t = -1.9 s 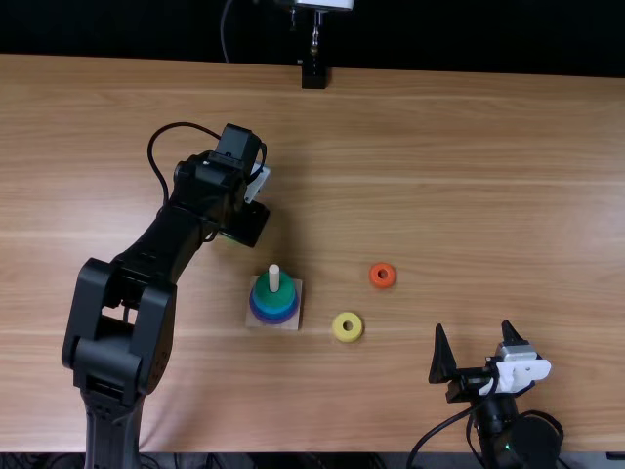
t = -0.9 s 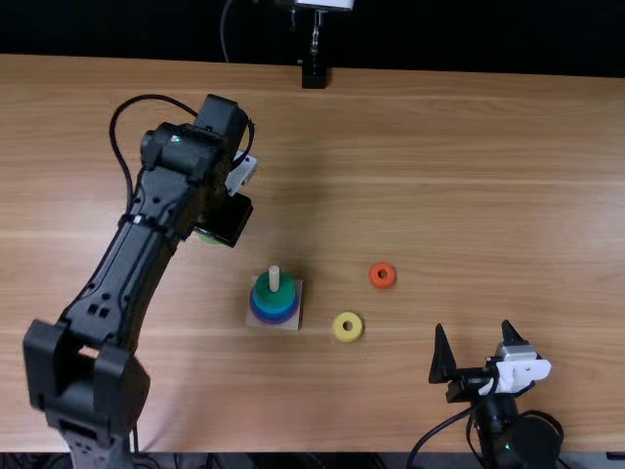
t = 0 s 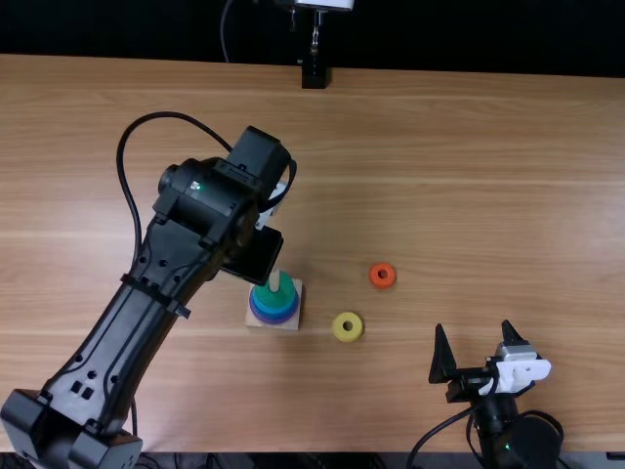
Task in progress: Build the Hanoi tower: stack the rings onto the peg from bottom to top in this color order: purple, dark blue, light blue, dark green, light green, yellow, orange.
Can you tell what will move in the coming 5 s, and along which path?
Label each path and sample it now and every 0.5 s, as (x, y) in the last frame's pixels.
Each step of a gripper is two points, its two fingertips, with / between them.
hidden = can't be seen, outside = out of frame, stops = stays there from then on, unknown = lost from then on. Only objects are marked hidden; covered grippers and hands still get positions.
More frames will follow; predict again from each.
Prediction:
robot's left gripper: (223, 251)/(261, 266) (241, 252)/(278, 266) (253, 256)/(290, 271) (255, 257)/(291, 272) (255, 257)/(293, 273) (248, 230)/(302, 249) (157, 141)/(228, 148) (69, 232)/(143, 228) (74, 283)/(145, 283) (77, 305)/(146, 306) (93, 312)/(157, 311)

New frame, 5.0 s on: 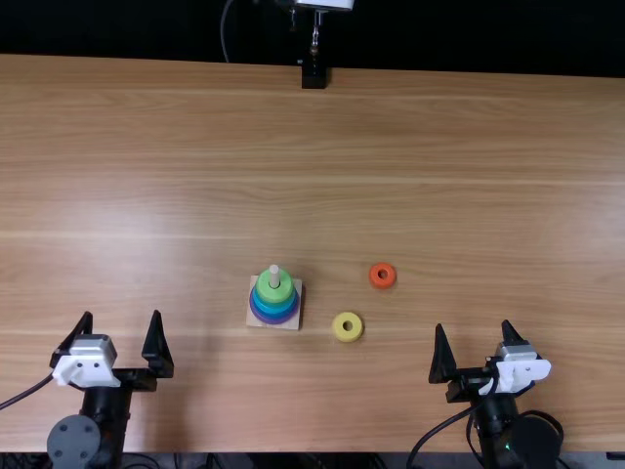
robot's right gripper: (439, 326)/(502, 321) (439, 326)/(502, 321) (439, 326)/(502, 321) (439, 326)/(502, 321) (450, 315)/(518, 309) (456, 318)/(529, 306) (465, 253)/(536, 244) (353, 261)/(412, 239) (332, 294)/(387, 277) (314, 314)/(363, 281) (321, 316)/(370, 285)

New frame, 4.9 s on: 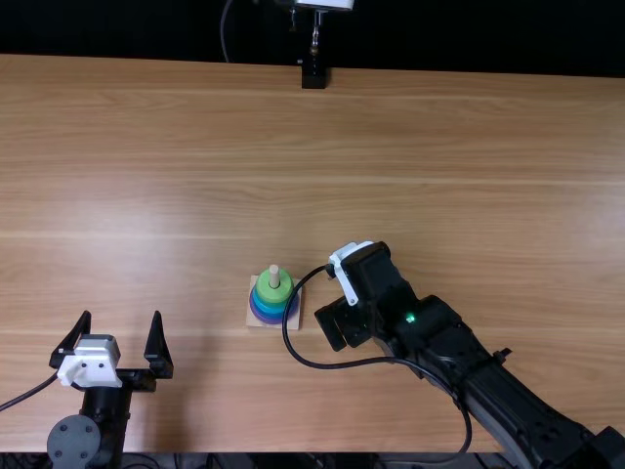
robot's right gripper: (322, 315)/(370, 284) (319, 325)/(366, 294) (312, 336)/(357, 303) (313, 342)/(358, 309) (317, 340)/(355, 311) (325, 336)/(348, 318) (334, 340)/(358, 322) (326, 311)/(352, 292) (317, 273)/(346, 252) (305, 265)/(334, 242) (281, 272)/(309, 248)

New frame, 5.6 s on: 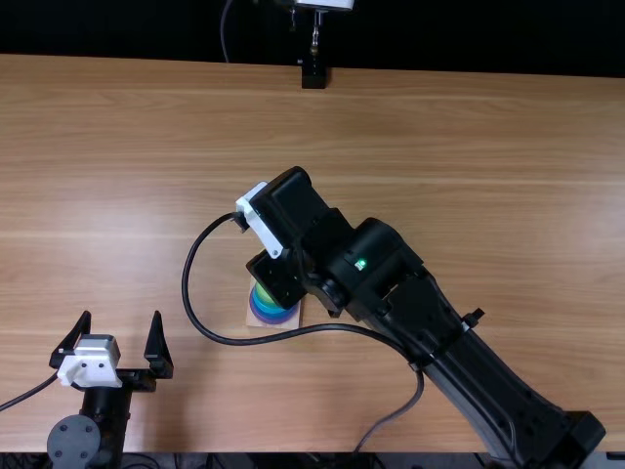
orange ring: hidden (382, 276) hidden hidden hidden (382, 276) hidden hidden hidden (394, 291) hidden
robot's right gripper: (256, 271)/(283, 246) (253, 274)/(279, 249) (254, 277)/(283, 250) (247, 278)/(289, 238) (269, 199)/(324, 165) (320, 214)/(372, 193) (342, 265)/(392, 245) (352, 272)/(402, 255) (364, 269)/(389, 261) (373, 287)/(397, 278) (374, 253)/(400, 244)

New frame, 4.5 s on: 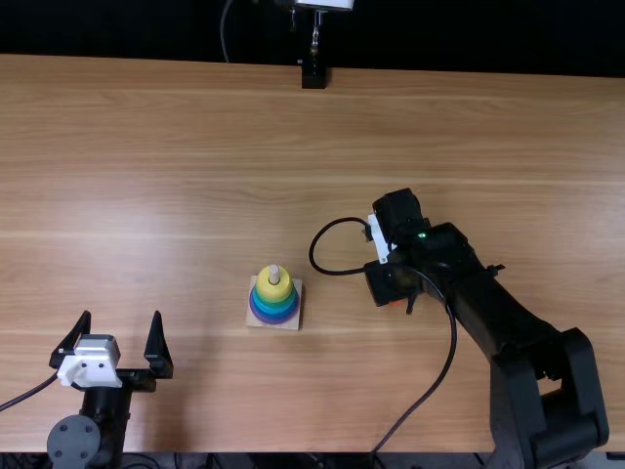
robot's right gripper: (373, 286)/(397, 277) (375, 250)/(401, 242) (336, 239)/(363, 226) (302, 243)/(330, 228) (273, 254)/(300, 236) (269, 255)/(296, 237) (259, 264)/(285, 245) (254, 268)/(280, 248) (249, 266)/(274, 248) stops

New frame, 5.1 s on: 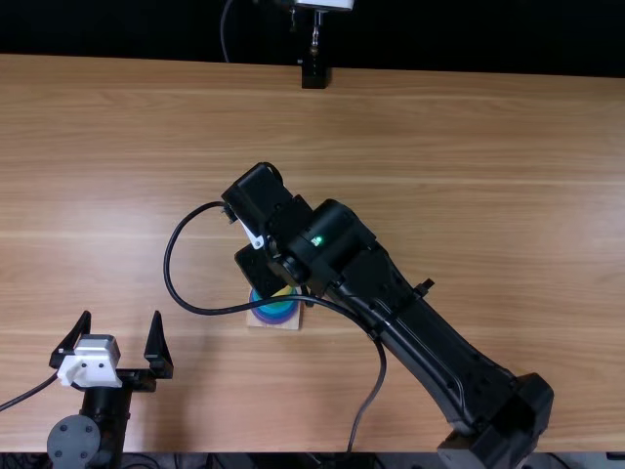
robot's right gripper: (249, 269)/(274, 250) (244, 272)/(279, 248) (204, 227)/(253, 195) (333, 139)/(401, 119) (457, 223)/(530, 218) (492, 307)/(568, 306) (486, 311)/(558, 313) (488, 310)/(560, 314) (472, 309)/(540, 313) (457, 314)/(521, 318) (457, 315)/(521, 318)

